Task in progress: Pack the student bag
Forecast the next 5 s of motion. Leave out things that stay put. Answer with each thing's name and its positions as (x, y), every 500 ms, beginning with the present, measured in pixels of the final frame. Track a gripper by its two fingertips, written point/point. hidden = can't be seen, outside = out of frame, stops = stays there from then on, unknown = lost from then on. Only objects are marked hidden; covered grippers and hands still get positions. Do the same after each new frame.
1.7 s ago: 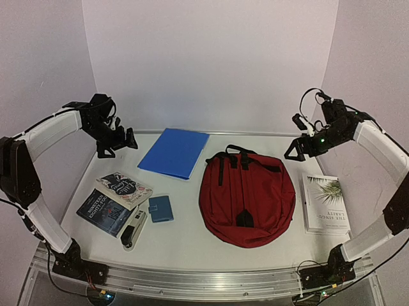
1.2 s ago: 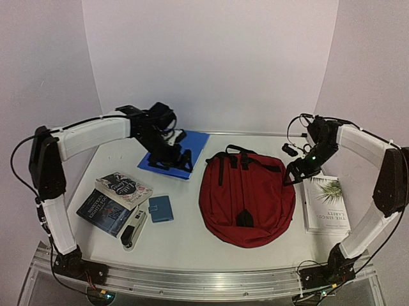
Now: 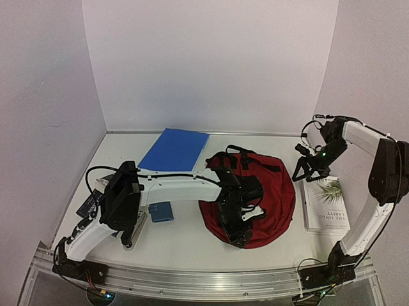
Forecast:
red backpack: (247, 198) (253, 174) (252, 158) (238, 158) (228, 168) (223, 177) (230, 183) (237, 188) (241, 191) (238, 191) (235, 191)
robot's left gripper: (231, 232)/(241, 247) (248, 211)/(249, 211) (266, 128)/(266, 128) (210, 106)/(210, 106) (169, 137)/(170, 137) (191, 155)/(199, 151) (176, 154)/(200, 147) (188, 172)/(201, 172) (198, 218)/(210, 222) (182, 178)/(199, 176) (180, 177)/(192, 174)
robot's right gripper: (294, 179)/(307, 180) (300, 166)/(313, 168) (312, 143)/(325, 147) (309, 145)/(321, 150) (296, 166)/(308, 173) (285, 172)/(297, 180) (283, 176)/(297, 184) (276, 183)/(291, 189) (263, 185)/(277, 191) (260, 162)/(271, 162) (252, 213)/(258, 208)

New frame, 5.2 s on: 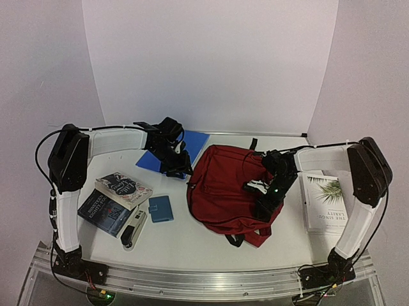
robot's left gripper: (183, 177)/(192, 175) (195, 171)/(201, 170) (197, 178)/(204, 177) (199, 181)/(202, 180) (199, 181)/(199, 181) (193, 174)/(201, 173) (180, 192)/(194, 190) (181, 188)/(189, 190) (185, 189)/(192, 193) (188, 192)/(191, 193) (188, 195)/(190, 196)
robot's right gripper: (256, 219)/(263, 212) (248, 189)/(255, 181) (243, 180)/(251, 174) (243, 176)/(252, 172) (241, 175)/(251, 171) (238, 172)/(248, 169) (230, 168)/(240, 166) (215, 171)/(228, 168) (208, 177)/(222, 175) (210, 181)/(223, 179) (210, 182)/(222, 180)

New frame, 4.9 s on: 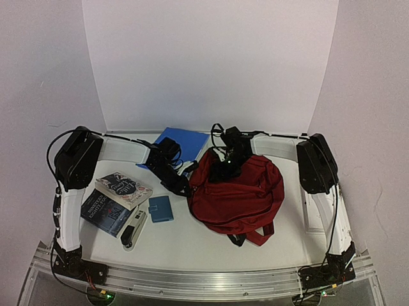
robot's left gripper: (187, 195)/(190, 196) (184, 193)/(184, 193) (175, 195)/(182, 198) (182, 184)/(189, 187) (187, 188)/(190, 189) (185, 189)/(185, 189) (186, 208)/(186, 208) (186, 207)/(186, 208) (191, 205)/(191, 205) (192, 202)/(192, 202) (196, 208)/(196, 208)
robot's right gripper: (210, 182)/(222, 180) (210, 180)/(223, 179) (210, 179)/(222, 178) (210, 180)/(222, 178) (210, 180)/(222, 178) (211, 180)/(223, 178) (210, 179)/(223, 177) (210, 176)/(223, 176) (218, 167)/(232, 169) (198, 187)/(211, 192) (192, 186)/(202, 193)

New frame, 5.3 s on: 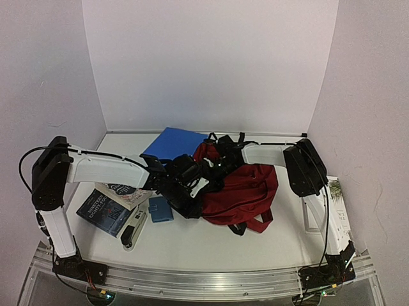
red backpack: (234, 184) (231, 182) (234, 178) (233, 178) (231, 175) (228, 170) (238, 175) (236, 171) (234, 167) stops
blue folder: (172, 152) (169, 152) (169, 152) (169, 152) (164, 152) (159, 152) stops
robot's left gripper: (199, 218)/(199, 218) (205, 223)/(209, 227) (188, 188)/(201, 189) (171, 187)/(186, 181) (192, 183)/(197, 181) (192, 187)/(192, 187) (198, 179)/(198, 179) (199, 185)/(199, 185) (206, 183)/(206, 183) stops
robot's right gripper: (191, 185)/(201, 192) (191, 181)/(201, 188) (221, 143)/(231, 150) (228, 187)/(239, 183) (245, 203)/(257, 195) (242, 182)/(255, 176) (235, 180)/(249, 177) (242, 199)/(254, 195) (249, 160)/(262, 158) (239, 182)/(252, 185) (230, 179)/(240, 171)

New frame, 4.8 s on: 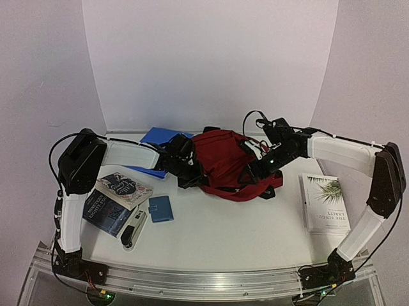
robot's left gripper: (206, 184)/(206, 184) (205, 186)/(205, 186) (202, 189)/(202, 189) (204, 191)/(205, 190) (198, 183)/(206, 178) (196, 184)/(204, 180) (195, 187)/(204, 183) (196, 190)/(204, 186) (195, 189)/(203, 184) (199, 185)/(207, 181) (201, 187)/(209, 184)
robot's right gripper: (238, 182)/(249, 176) (224, 191)/(233, 184) (221, 178)/(221, 178) (228, 205)/(228, 205) (224, 194)/(228, 193) (227, 186)/(232, 182) (224, 208)/(228, 203) (223, 201)/(228, 196) (226, 200)/(232, 195) (224, 203)/(231, 199) (225, 199)/(233, 194)

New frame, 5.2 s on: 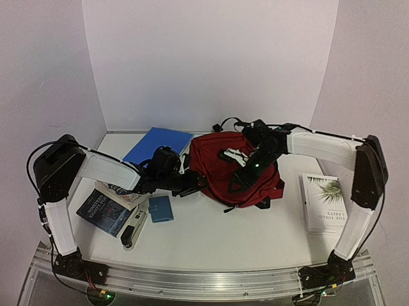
red backpack: (235, 170) (235, 170) (235, 170) (230, 163) stops
robot's left gripper: (199, 188)/(207, 185) (199, 179)/(210, 173) (193, 167)/(209, 160) (197, 183)/(199, 183) (200, 185)/(202, 184) (201, 184)/(202, 183) (200, 186)/(201, 185) (199, 187)/(200, 186) (198, 187)/(200, 186) (195, 188)/(195, 188) (189, 183)/(198, 178)
robot's right gripper: (228, 192)/(235, 184) (236, 210)/(240, 199) (255, 205)/(264, 200) (249, 189)/(259, 186) (252, 192)/(263, 193) (237, 201)/(247, 204) (236, 199)/(243, 202) (233, 200)/(239, 202) (236, 201)/(238, 202) (243, 197)/(243, 197) (252, 199)/(252, 199)

